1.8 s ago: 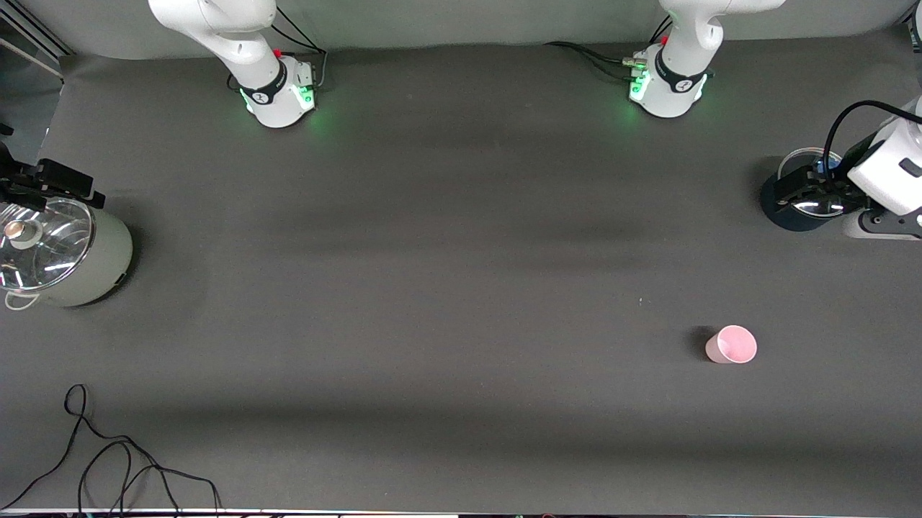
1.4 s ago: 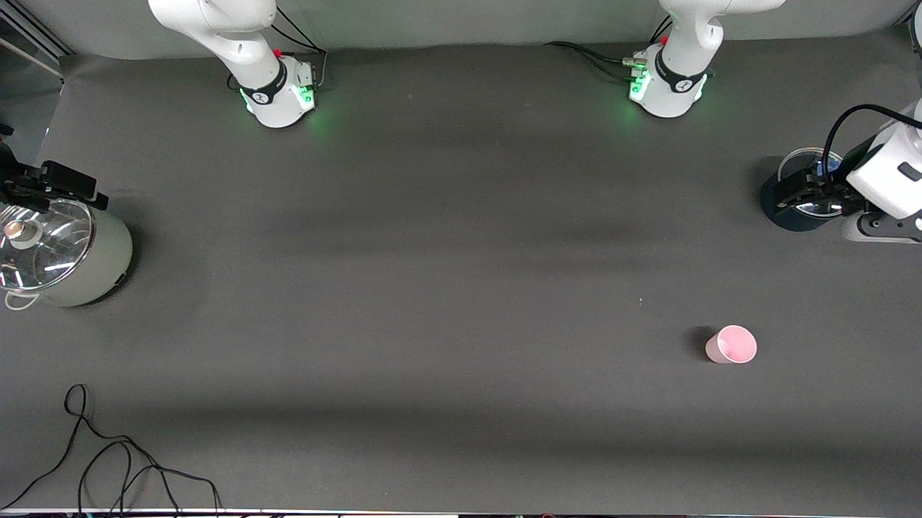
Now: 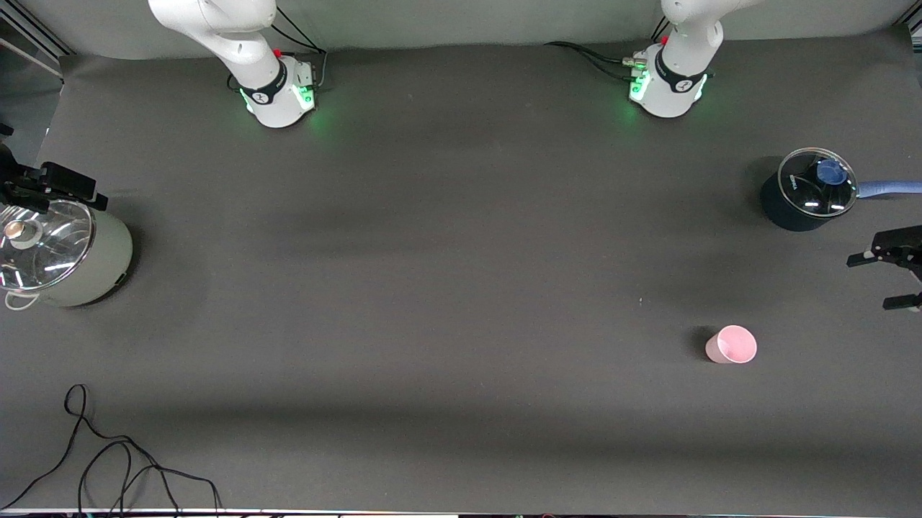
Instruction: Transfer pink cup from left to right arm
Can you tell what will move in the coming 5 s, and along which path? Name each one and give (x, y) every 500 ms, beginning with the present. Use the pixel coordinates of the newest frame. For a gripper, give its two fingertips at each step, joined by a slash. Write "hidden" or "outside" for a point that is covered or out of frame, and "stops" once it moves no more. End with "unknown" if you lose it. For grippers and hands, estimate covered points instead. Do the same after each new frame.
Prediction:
pink cup: (732, 345) (732, 345) (732, 345) (732, 345) (732, 345) (732, 345) (732, 346) (733, 349) (737, 351) (735, 360) (694, 361)
robot's left gripper: (848, 263)/(882, 303) (819, 292)/(834, 336) (781, 306)/(795, 347) (754, 311)/(769, 350) (744, 318)/(761, 356) (725, 331)/(743, 369) (711, 336)/(729, 374) (711, 341)/(725, 370) (714, 343)/(727, 370) (717, 348)/(729, 378) (674, 355)/(688, 385)

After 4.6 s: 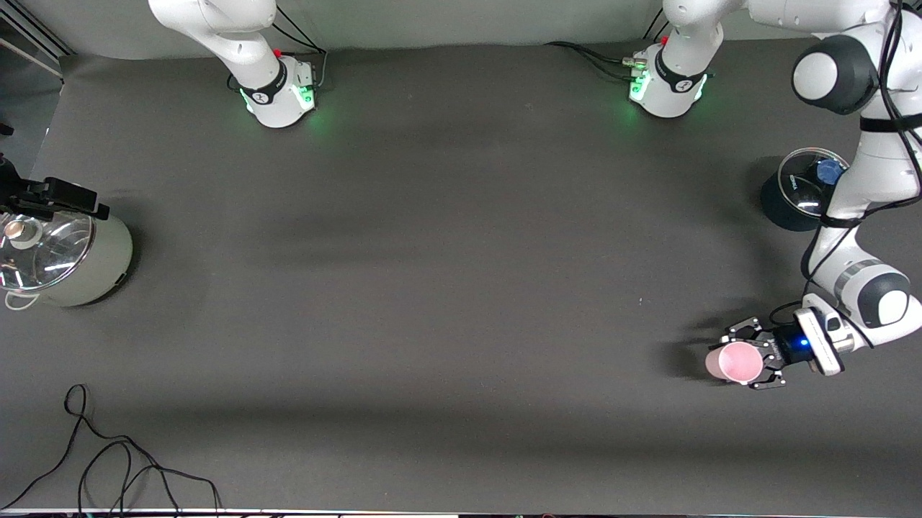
pink cup: (735, 363) (679, 360) (596, 315) (537, 285) (520, 276) (514, 273) (515, 276) (508, 275) (499, 274) (490, 274) (447, 269)
robot's left gripper: (711, 351)/(723, 380) (656, 350)/(671, 381) (573, 307)/(588, 337) (515, 277)/(533, 307) (502, 269)/(519, 299) (498, 267)/(515, 298) (497, 270)/(515, 301) (490, 268)/(507, 299) (488, 267)/(506, 299) (489, 269)/(508, 302) (490, 265)/(516, 309)
robot's right gripper: (54, 215)/(105, 214) (59, 215)/(110, 213) (98, 202)/(135, 214) (201, 203)/(238, 225) (331, 226)/(361, 261) (423, 238)/(460, 267) (455, 241)/(494, 266) (472, 248)/(508, 270) (487, 263)/(494, 268) (486, 267)/(490, 270) (448, 268)/(450, 269)

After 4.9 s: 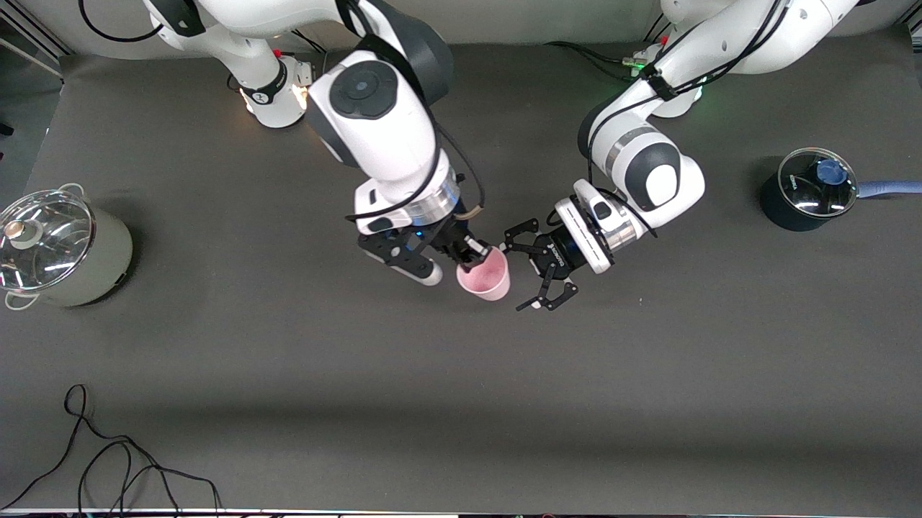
pink cup: (484, 273) (351, 257) (221, 243) (213, 275) (244, 296) (253, 296) stops
robot's left gripper: (490, 265)/(516, 308) (512, 284)/(540, 326) (604, 312)/(631, 352) (673, 283)/(685, 325) (732, 268)/(739, 311) (761, 248)/(781, 291) (776, 217)/(821, 245) (786, 219)/(845, 234) (775, 216)/(836, 225) (772, 215)/(836, 222) (768, 213)/(831, 220)
robot's right gripper: (466, 267)/(468, 268) (354, 262)/(356, 263) (199, 242)/(201, 242) (196, 277)/(198, 277) (227, 296)/(228, 296) (239, 298)/(240, 298) (232, 298)/(250, 300) (198, 289)/(236, 292) (134, 265)/(180, 267) (60, 224)/(110, 229) (54, 218)/(106, 224)

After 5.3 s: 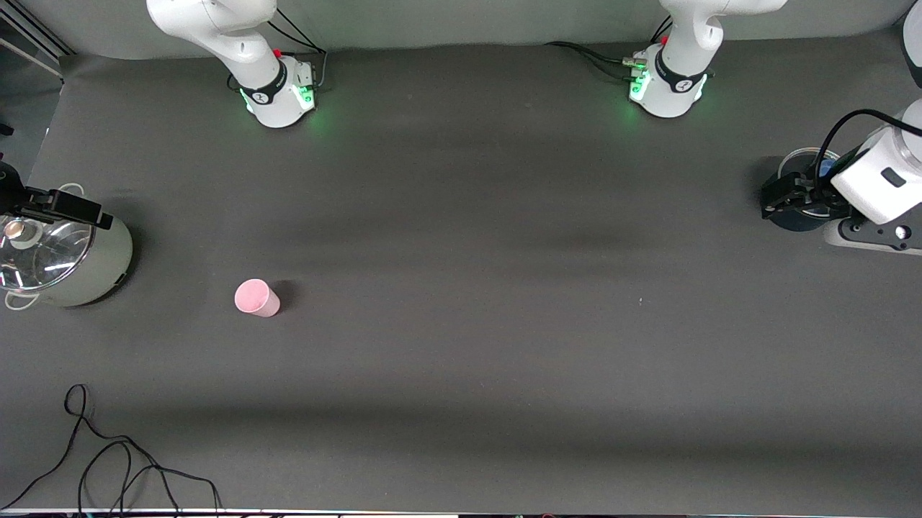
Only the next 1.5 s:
robot's right gripper: (56, 217)/(108, 223) (55, 215)/(107, 220) (50, 189)/(104, 192) (54, 186)/(108, 191)

